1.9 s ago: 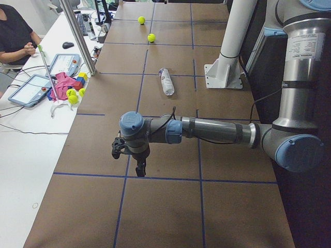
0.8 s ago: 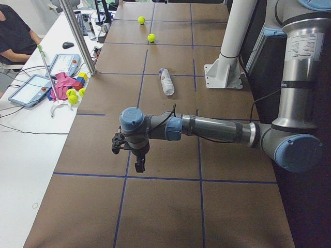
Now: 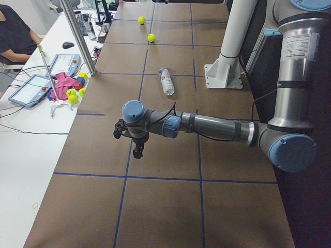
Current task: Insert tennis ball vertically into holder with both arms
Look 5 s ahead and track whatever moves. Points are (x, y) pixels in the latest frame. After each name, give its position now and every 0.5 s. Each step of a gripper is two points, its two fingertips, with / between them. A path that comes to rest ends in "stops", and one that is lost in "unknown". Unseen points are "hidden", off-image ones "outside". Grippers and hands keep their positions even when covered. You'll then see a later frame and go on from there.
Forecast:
robot's left gripper: (141, 156)/(147, 139) (142, 121)/(151, 109) (151, 86)/(162, 79) (156, 72)/(167, 67) (156, 68)/(167, 66) (157, 69)/(169, 68) (160, 71)/(172, 70) (160, 72)/(172, 72) (160, 75)/(171, 74) (160, 77)/(171, 76) (160, 77)/(171, 77)

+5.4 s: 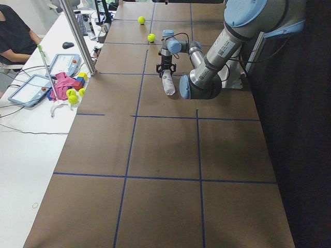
clear tennis ball can: (168, 83) (165, 77) (162, 72) (158, 60) (156, 57) (156, 59) (159, 60) stops
robot's left gripper: (161, 78)/(171, 78) (161, 76)/(168, 76) (156, 65)/(163, 65) (150, 50)/(157, 48) (149, 45)/(157, 43) (150, 52)/(157, 49) (153, 54)/(161, 51) stops
robot's right gripper: (167, 6)/(166, 3) (167, 6)/(166, 3) (166, 7)/(165, 3) (164, 6)/(162, 3) (157, 8)/(155, 5) (154, 21)/(153, 16) (150, 29)/(150, 24) (150, 35)/(150, 30) (153, 41)/(152, 35) (153, 42)/(152, 37) (150, 43)/(149, 38)

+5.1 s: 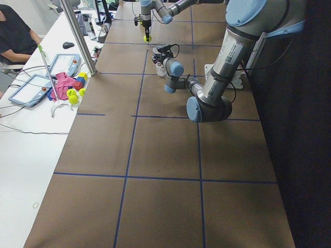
yellow tennis ball: (147, 38) (150, 37) (153, 37) (158, 41) (162, 44) (163, 55) (163, 67) (164, 71) stops
robot's left gripper: (154, 56)/(162, 53) (155, 57)/(163, 54) (156, 57)/(164, 54) (156, 57)/(165, 54) (157, 56)/(165, 53) (157, 57)/(165, 53) (157, 57)/(165, 53) (157, 57)/(167, 53) (160, 57)/(171, 52) (161, 54)/(172, 50) (161, 54)/(171, 49)
robot's right gripper: (149, 43)/(149, 38) (146, 40)/(146, 37) (155, 39)/(156, 38) (160, 43)/(161, 42) (162, 48)/(163, 46) (161, 47)/(163, 45) (155, 40)/(158, 38) (148, 29)/(149, 25) (145, 25)/(146, 20) (143, 23)/(144, 18) (144, 22)/(144, 17)

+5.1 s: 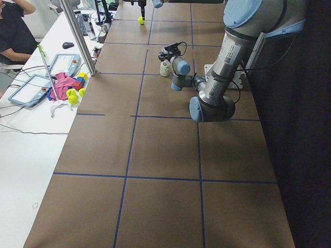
yellow tennis ball: (141, 20) (141, 20) (141, 20) (141, 20) (141, 20) (141, 20) (140, 20) (137, 19) (138, 21) (152, 31) (159, 37)
robot's right gripper: (145, 22)/(144, 16) (147, 20)/(146, 15) (146, 21)/(145, 16) (144, 22)/(144, 16) (144, 23)/(144, 17) (144, 25)/(143, 19) (143, 24)/(142, 18) (140, 23)/(139, 19) (138, 23)/(139, 21) (153, 33)/(155, 31) (161, 43)/(162, 42)

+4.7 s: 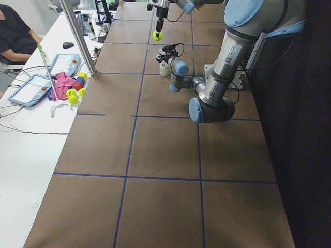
yellow tennis ball: (158, 36) (160, 39) (163, 42) (163, 54) (164, 65) stops
robot's left gripper: (158, 55)/(169, 51) (158, 55)/(169, 51) (158, 55)/(169, 50) (158, 55)/(169, 50) (158, 56)/(168, 51) (160, 57)/(171, 53) (155, 59)/(167, 54) (133, 70)/(144, 64) (112, 102)/(123, 94) (100, 130)/(110, 121) (100, 150)/(108, 136)
robot's right gripper: (158, 39)/(159, 37) (161, 44)/(163, 43) (163, 46)/(164, 45) (164, 46)/(165, 44) (161, 44)/(163, 42) (156, 40)/(158, 38) (149, 35)/(152, 32) (142, 24)/(144, 20) (142, 14)/(143, 9) (143, 7)/(144, 3) (146, 7)/(146, 3)

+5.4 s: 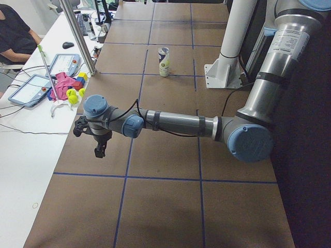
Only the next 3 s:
robot's left gripper: (104, 156)/(110, 139) (113, 157)/(118, 140) (121, 163)/(124, 145) (123, 165)/(127, 148) (125, 164)/(129, 148) (128, 166)/(131, 149) (128, 161)/(132, 144)

